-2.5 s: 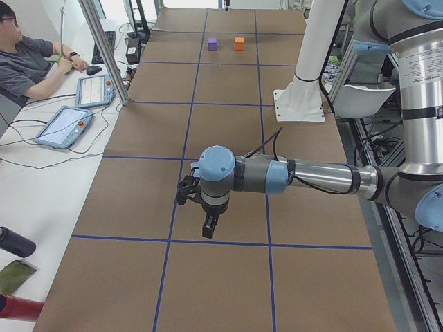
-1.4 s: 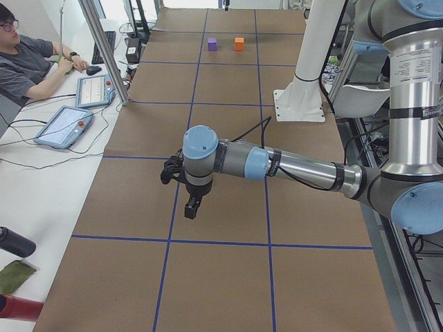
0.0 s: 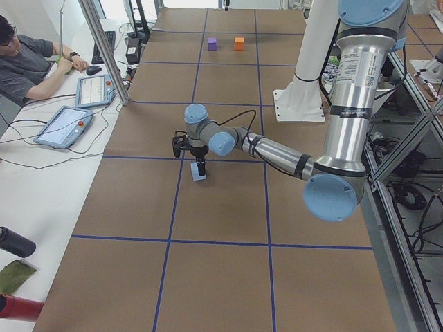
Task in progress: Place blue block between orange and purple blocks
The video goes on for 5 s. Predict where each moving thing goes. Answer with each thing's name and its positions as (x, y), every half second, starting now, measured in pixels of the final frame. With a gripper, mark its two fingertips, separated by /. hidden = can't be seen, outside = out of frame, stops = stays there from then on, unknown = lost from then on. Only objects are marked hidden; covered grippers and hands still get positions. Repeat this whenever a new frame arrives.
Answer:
light blue block: (199, 171) (199, 171) (199, 170) (198, 161) (197, 131) (211, 109) (217, 103) (221, 101) stops
robot's left gripper: (202, 175)/(200, 159) (198, 173)/(198, 158) (196, 181)/(197, 166) (196, 171)/(197, 161) (194, 136)/(195, 127) (209, 113)/(210, 105) (220, 109)/(221, 102) (222, 104)/(222, 97) (216, 102)/(218, 92) (209, 107)/(213, 96) (187, 147)/(198, 134)
robot's right gripper: (228, 13)/(226, 7) (228, 13)/(226, 7) (228, 13)/(226, 7) (228, 13)/(226, 7) (228, 13)/(226, 7) (228, 12)/(226, 7) (228, 12)/(226, 7) (228, 12)/(226, 7) (228, 12)/(226, 7) (224, 16)/(223, 12) (218, 29)/(219, 25)

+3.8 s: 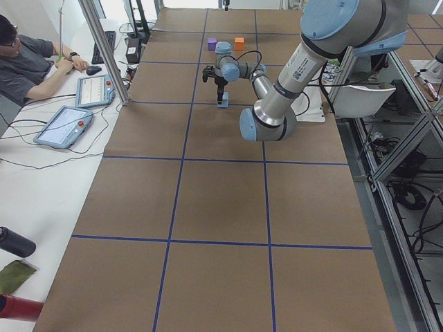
light blue block: (223, 100) (223, 100) (223, 100) (223, 100) (223, 100) (223, 100) (223, 100) (223, 100) (222, 99) (220, 85) (215, 61)
robot's left gripper: (220, 104)/(221, 94) (212, 100)/(215, 89) (196, 131)/(205, 119) (178, 178)/(192, 163) (186, 228)/(200, 206) (198, 241)/(211, 217) (199, 239)/(212, 215) (202, 240)/(215, 216) (203, 241)/(216, 217) (207, 243)/(218, 218) (210, 242)/(218, 216)
robot's right gripper: (228, 12)/(226, 7) (226, 14)/(225, 9) (220, 23)/(221, 19) (218, 42)/(220, 38) (224, 70)/(226, 63) (222, 90)/(224, 80) (221, 98)/(222, 89) (221, 103)/(222, 93) (221, 104)/(222, 96) (218, 94)/(219, 88) (214, 65)/(215, 59)

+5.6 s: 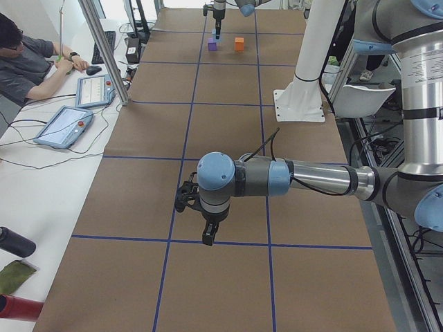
light blue block: (217, 35) (222, 37) (223, 39) (224, 42) stops
robot's right gripper: (218, 40)/(218, 36) (222, 41)/(223, 37) (224, 48)/(225, 44) (227, 48)/(227, 42) (225, 30)/(223, 25) (227, 11)/(224, 5) (231, 9)/(229, 4) stops

